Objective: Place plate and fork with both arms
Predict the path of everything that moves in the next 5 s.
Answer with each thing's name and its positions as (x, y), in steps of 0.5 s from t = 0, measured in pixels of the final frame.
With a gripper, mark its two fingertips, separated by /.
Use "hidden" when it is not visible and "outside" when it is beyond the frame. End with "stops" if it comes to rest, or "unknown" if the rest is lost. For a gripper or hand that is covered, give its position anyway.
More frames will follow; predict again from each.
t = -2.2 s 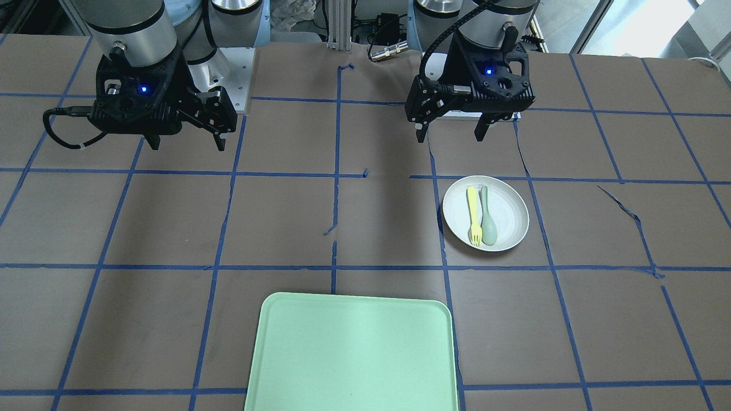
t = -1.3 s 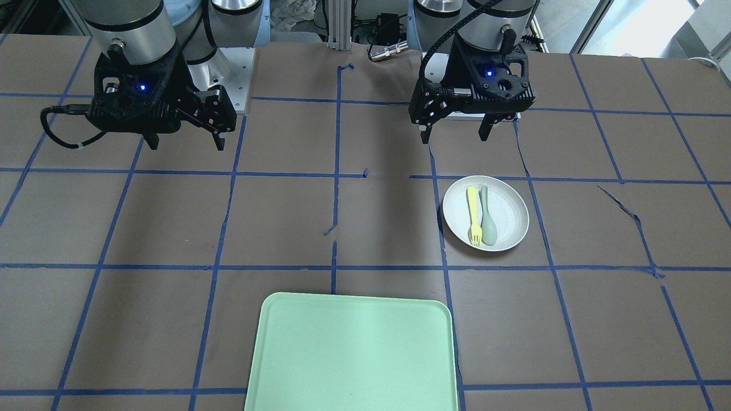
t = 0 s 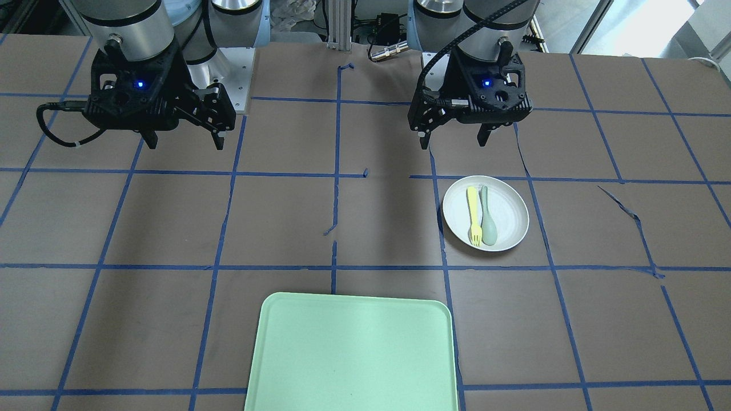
white round plate: (485, 213) (485, 213) (485, 213) (485, 213) (485, 213) (481, 217) (477, 221) (450, 256) (411, 306) (372, 357) (360, 369)
yellow fork: (474, 216) (474, 216) (474, 216) (474, 216) (474, 216) (470, 220) (466, 225) (440, 260) (401, 311) (363, 363) (351, 377)
pale green spoon: (488, 216) (488, 216) (488, 216) (488, 216) (488, 216) (484, 219) (480, 222) (454, 255) (416, 305) (378, 355) (371, 367)
robot's left gripper: (478, 143)/(425, 146) (478, 143)/(425, 145) (479, 146)/(428, 148) (522, 188)/(479, 190) (545, 211)/(514, 213) (533, 218)/(509, 220) (519, 218)/(516, 218) (493, 248)/(491, 247) (460, 313)/(458, 313) (415, 366)/(414, 366) (438, 372)/(412, 371)

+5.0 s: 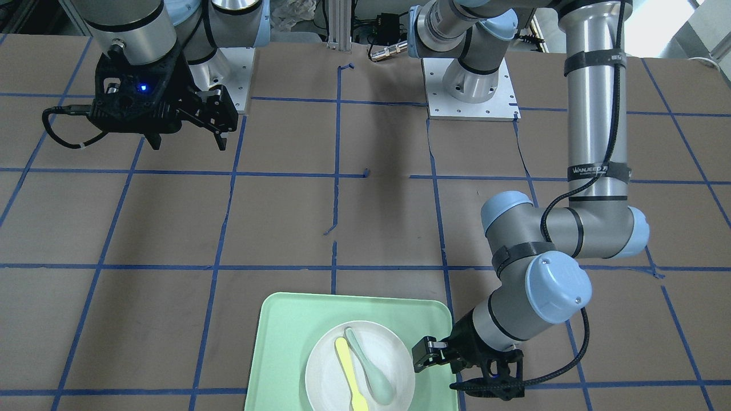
robot's left gripper: (445, 368)/(416, 368) (499, 285)/(451, 286) (509, 176)/(457, 178) (493, 143)/(444, 145) (492, 142)/(443, 145) (492, 145)/(443, 147) (492, 147)/(443, 149) stops
robot's right gripper: (221, 146)/(160, 146) (221, 146)/(160, 146) (222, 148)/(161, 147) (258, 194)/(198, 196) (338, 317)/(281, 319) (360, 373)/(309, 384) (357, 376)/(317, 390) (350, 378)/(326, 387) (353, 375)/(330, 384) (353, 371)/(331, 379) (357, 367)/(337, 374)

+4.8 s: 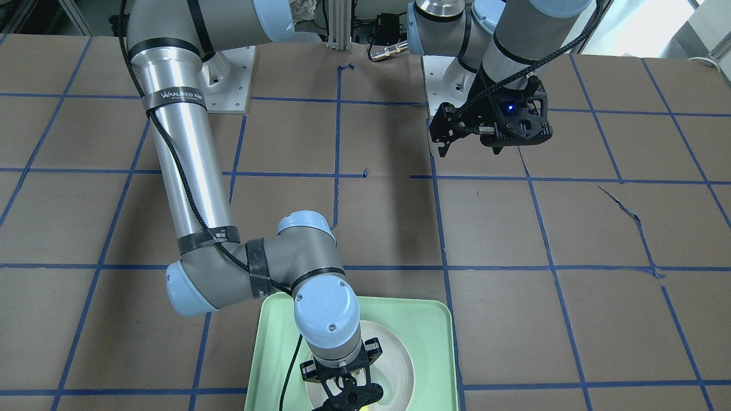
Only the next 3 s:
yellow fork: (351, 376) (351, 374) (340, 372) (301, 365) (283, 362) stops
robot's right gripper: (356, 369)/(335, 376) (356, 366)/(338, 373) (349, 368)/(339, 371) (302, 364)/(291, 366) (288, 349)/(278, 348) (289, 333)/(252, 331) (242, 218)/(183, 213)

